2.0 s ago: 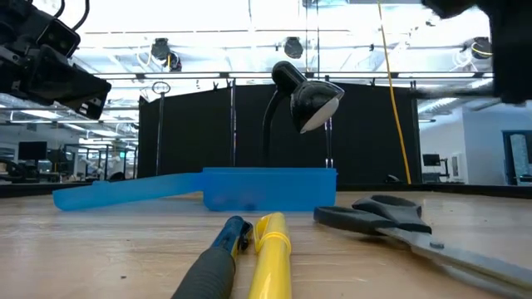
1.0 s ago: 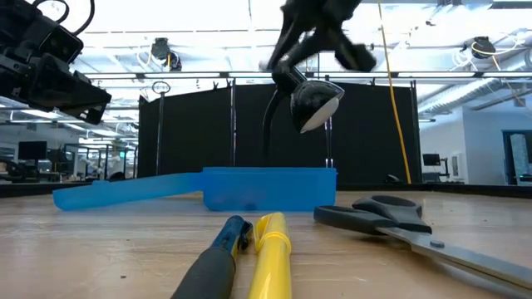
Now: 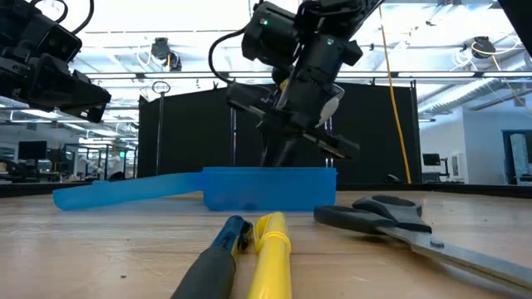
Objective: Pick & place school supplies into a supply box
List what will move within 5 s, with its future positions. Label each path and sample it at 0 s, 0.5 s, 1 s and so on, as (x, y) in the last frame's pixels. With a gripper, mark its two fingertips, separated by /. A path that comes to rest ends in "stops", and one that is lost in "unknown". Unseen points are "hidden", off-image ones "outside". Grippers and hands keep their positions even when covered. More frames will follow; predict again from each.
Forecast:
dark marker: (269, 181) (274, 193) hidden hidden hidden hidden hidden hidden hidden hidden hidden
robot's left gripper: (108, 101)/(105, 100) (108, 101)/(105, 100) (108, 101)/(105, 99) (108, 101)/(105, 99) (108, 101)/(105, 100) (121, 103)/(120, 101) (129, 132)/(128, 131) (134, 141)/(134, 140) (140, 132)/(140, 131) (170, 37)/(170, 37) outside
robot's right gripper: (259, 180)/(262, 182) (269, 184)/(273, 186) (269, 187)/(275, 189) (251, 176)/(264, 183) (260, 33)/(265, 40) (330, 28)/(330, 28) (375, 67)/(375, 67) outside (417, 58)/(417, 58) (418, 65)/(418, 65) (419, 65)/(419, 65)

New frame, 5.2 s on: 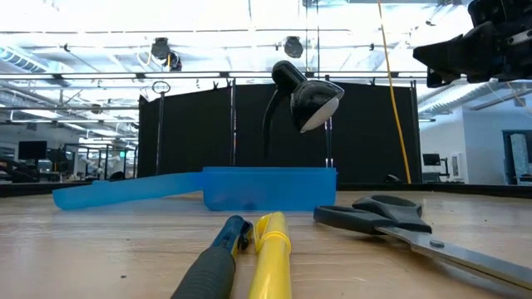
black pen with rubber grip: (216, 262) (216, 262) (216, 262) (183, 264) (183, 265) (183, 265) (183, 263) (182, 256) (181, 250) (256, 71) (277, 34)
yellow highlighter: (271, 262) (271, 262) (271, 262) (382, 274) (379, 275) (376, 276) stops
black-handled scissors: (416, 235) (416, 235) (416, 235) (438, 234) (438, 234) (438, 234) (438, 234) (438, 234) (438, 234) (460, 231) (460, 231)
robot's left gripper: outside (228, 102)/(234, 99) (186, 155)/(277, 132) (151, 240)/(236, 240) (131, 200)/(173, 210) (182, 116)/(194, 75) (181, 157)/(172, 132) outside outside (265, 98)/(271, 93) (278, 26)/(282, 22)

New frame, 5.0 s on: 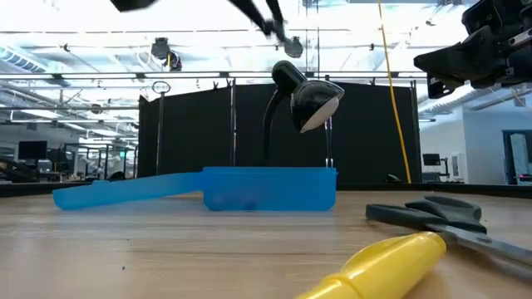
black pen with rubber grip: (277, 34) (253, 108) (239, 187) (246, 203) stops
robot's left gripper: (278, 26)/(282, 22) (268, 116)/(272, 115) (235, 165)/(235, 164) (257, 124)/(258, 124) outside (189, 50)/(189, 50) (177, 70)/(177, 69) (178, 83)/(178, 82) (176, 96)/(176, 95) (175, 109)/(176, 108) (173, 123)/(174, 121)
robot's right gripper: (419, 65)/(419, 65) (419, 65)/(419, 65) (420, 68)/(420, 68) (420, 73)/(420, 73) (423, 80)/(423, 80) (426, 84)/(426, 84) (400, 91)/(400, 91) (422, 98)/(422, 98) (439, 48)/(387, 50) outside outside

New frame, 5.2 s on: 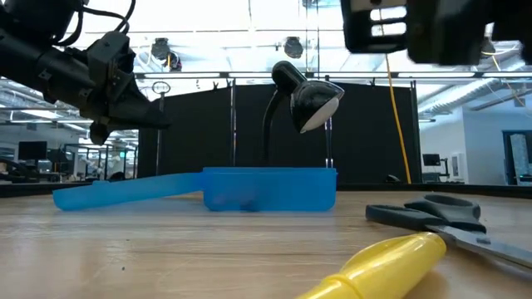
yellow highlighter: (374, 277) (374, 277) (391, 283) (192, 269) (195, 254) (263, 240) (274, 198) (270, 150) (267, 117) (263, 143) (259, 169)
black-handled scissors: (460, 231) (460, 231) (460, 231) (460, 231) (461, 231) (463, 231) (467, 231) (473, 231) (477, 231) stops
robot's left gripper: (173, 123)/(174, 121) (171, 127)/(172, 125) (169, 131)/(169, 129) (165, 129)/(165, 127) (165, 129)/(165, 127) (165, 129)/(165, 127) (165, 128)/(166, 127) (166, 129)/(166, 127) (162, 137)/(162, 136) (156, 148)/(156, 147) (155, 149)/(155, 149)
robot's right gripper: outside (419, 45)/(301, 60) outside/(293, 277) outside outside (340, 253)/(325, 244) (333, 161)/(318, 155) (301, 87)/(294, 83) (284, 108)/(279, 105) (274, 150)/(268, 146) (267, 166)/(261, 163)

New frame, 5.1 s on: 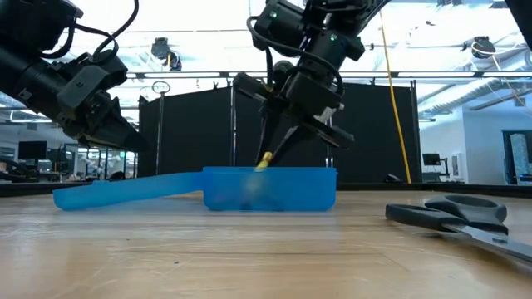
black pen with rubber grip: (246, 203) (236, 204) (231, 204) stops
yellow highlighter: (258, 174) (251, 187) (245, 194) (241, 195) stops
blue plastic supply box with lid: (208, 189) (198, 189) (193, 189) stops
robot's left gripper: (155, 149)/(155, 149) (155, 149)/(155, 148) (155, 149)/(155, 148) (156, 146)/(156, 146) (160, 139)/(160, 139) (175, 99)/(175, 98) (175, 100)/(175, 99) (177, 103)/(177, 102) (173, 123)/(173, 123) (165, 139)/(165, 140) (161, 146)/(160, 147)
robot's right gripper: (263, 164)/(257, 161) (262, 194)/(256, 190) (251, 194)/(242, 188) (248, 142)/(234, 131) outside (357, 49)/(357, 49) (381, 69)/(381, 69) (378, 70)/(378, 70) outside outside (429, 128)/(429, 128)

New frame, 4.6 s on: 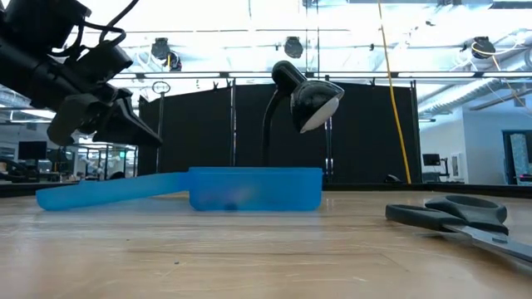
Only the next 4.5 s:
black-handled scissors: (477, 231) (477, 231) (477, 231) (475, 232) (474, 221) (461, 214) (456, 215) (407, 162) (378, 100) (273, 68)
robot's left gripper: (165, 141)/(164, 141) (160, 146)/(159, 147) (160, 146)/(159, 147) (157, 151)/(155, 152) (155, 153)/(154, 154) (154, 154)/(152, 155) (153, 154)/(152, 155) (151, 157)/(149, 158) stops
robot's right gripper: outside (417, 131)/(418, 131) (410, 137)/(438, 139) (427, 202)/(462, 203) (438, 221)/(457, 215) (457, 241)/(458, 229) (505, 294)/(501, 284) (403, 173)/(409, 175) (301, 77)/(312, 87) (245, 60)/(254, 69)

